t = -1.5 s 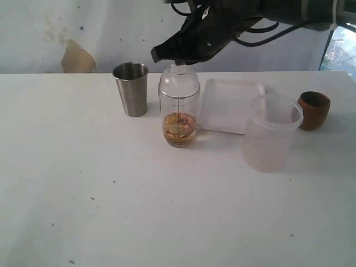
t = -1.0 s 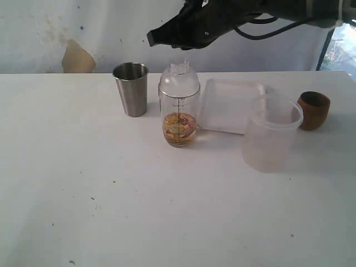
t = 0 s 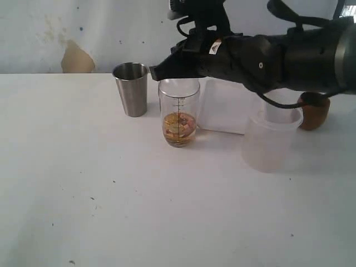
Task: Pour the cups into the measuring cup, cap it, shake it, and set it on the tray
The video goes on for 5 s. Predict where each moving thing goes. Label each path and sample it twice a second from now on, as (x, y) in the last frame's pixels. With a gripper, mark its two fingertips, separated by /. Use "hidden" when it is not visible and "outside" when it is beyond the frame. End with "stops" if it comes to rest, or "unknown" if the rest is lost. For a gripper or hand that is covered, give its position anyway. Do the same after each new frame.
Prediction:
robot's right gripper: (174, 56)/(174, 56) (175, 51)/(175, 51) (175, 55)/(175, 55) (175, 47)/(175, 47) (180, 33)/(180, 33) (233, 21)/(233, 21) outside outside outside outside outside

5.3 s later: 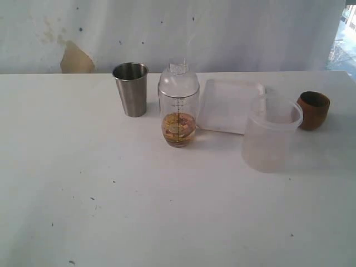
clear lidded measuring shaker: (179, 105) (179, 105) (179, 105) (179, 105) (179, 105) (179, 105) (179, 105) (181, 105) (183, 104) (185, 104) (190, 103)
robot's left gripper: outside outside outside outside outside outside (42, 59)/(83, 81) (122, 91)/(153, 117) (159, 99)/(183, 126) (182, 98)/(206, 126) (192, 97)/(214, 122)

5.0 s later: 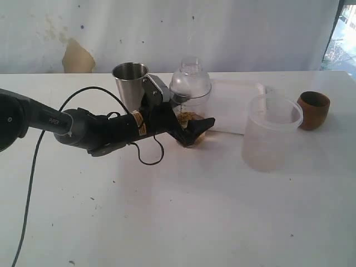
clear lidded measuring shaker: (190, 103) (177, 80) (143, 47) (137, 38) (146, 43) (152, 50) (149, 49) (146, 47) (161, 43) (185, 49) (209, 55)
robot's left gripper: (192, 97)/(214, 122) (183, 74)/(202, 91) (150, 43)/(179, 64) (138, 31)/(171, 48) (146, 42)/(178, 59) (148, 48)/(182, 61) (150, 51)/(183, 68) (147, 43)/(181, 60) (160, 39)/(194, 55) (179, 48)/(208, 64) (211, 57)/(231, 88)

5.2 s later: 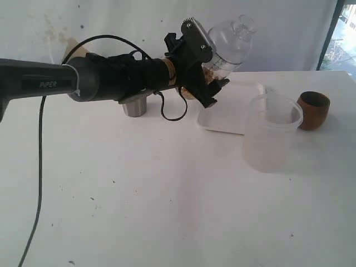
clear lidded measuring shaker: (219, 58) (227, 62) (225, 72) (224, 72) (224, 73) (227, 70) (228, 65) (226, 61) (229, 56) (229, 55) (231, 52)
robot's left gripper: (208, 48)/(228, 79) (216, 52)/(226, 89) (215, 58)/(216, 96) (214, 51)/(210, 90) (217, 48)/(209, 87) (227, 44)/(213, 82) (233, 40)/(214, 76) (236, 35)/(213, 70) (241, 32)/(213, 63) (241, 30)/(212, 61) (245, 28)/(214, 57)

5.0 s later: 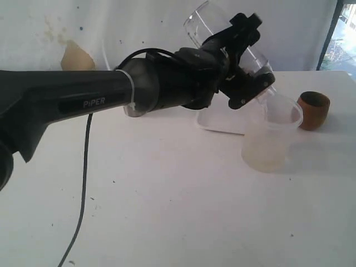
clear lidded measuring shaker: (231, 52) (236, 51) (236, 51) (241, 51) (243, 52) (248, 54) (251, 56) (249, 53) (237, 45) (219, 41) (213, 56)
robot's left gripper: (245, 28)/(214, 57) (252, 26)/(219, 53) (253, 24)/(219, 52) (261, 28)/(222, 51) (260, 28)/(222, 51) (268, 31)/(228, 52) (270, 31)/(229, 53) (269, 30)/(230, 54) (226, 13)/(229, 57) (196, 34)/(227, 41) (206, 55)/(233, 68)

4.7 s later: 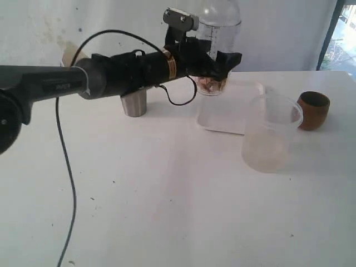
clear lidded measuring shaker: (217, 43) (209, 67) (217, 79) (221, 83) (222, 84) (233, 87) (243, 90) stops
robot's left gripper: (212, 43)/(240, 55) (205, 68)/(231, 81) (215, 75)/(240, 89) (220, 80)/(245, 94) (218, 80)/(244, 96) (213, 70)/(244, 84) (213, 69)/(245, 83) (207, 49)/(242, 57) (221, 32)/(221, 32) (167, 15)/(168, 15) outside

